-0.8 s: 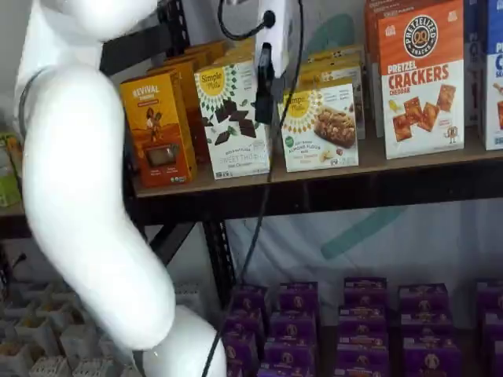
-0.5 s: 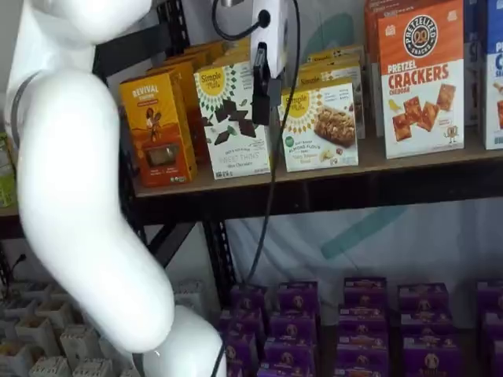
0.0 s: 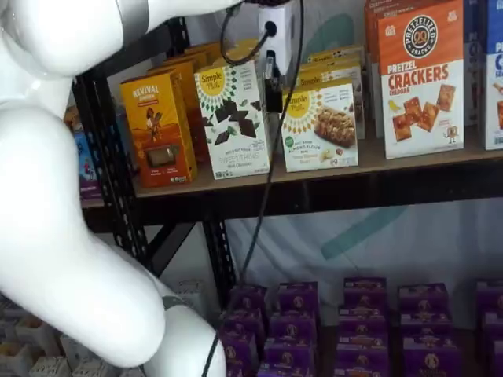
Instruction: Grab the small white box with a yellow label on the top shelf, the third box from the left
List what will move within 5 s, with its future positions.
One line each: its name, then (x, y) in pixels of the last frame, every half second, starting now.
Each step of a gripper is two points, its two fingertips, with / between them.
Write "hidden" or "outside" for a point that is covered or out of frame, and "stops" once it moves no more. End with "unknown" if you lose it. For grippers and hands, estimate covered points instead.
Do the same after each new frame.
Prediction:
small white and yellow almond flour bar box: (318, 125) (318, 125) (318, 125) (318, 125) (318, 125) (318, 125) (318, 125) (318, 125) (310, 125) (299, 129) (283, 146)
gripper: (278, 110)/(287, 72) (301, 109)/(305, 75) (306, 116)/(311, 90) (306, 124)/(312, 105) (306, 125)/(311, 108) (306, 122)/(310, 109) (308, 122)/(310, 112) (307, 122)/(310, 112) (304, 120)/(307, 111) (287, 120)/(291, 112) (270, 138)/(275, 129)

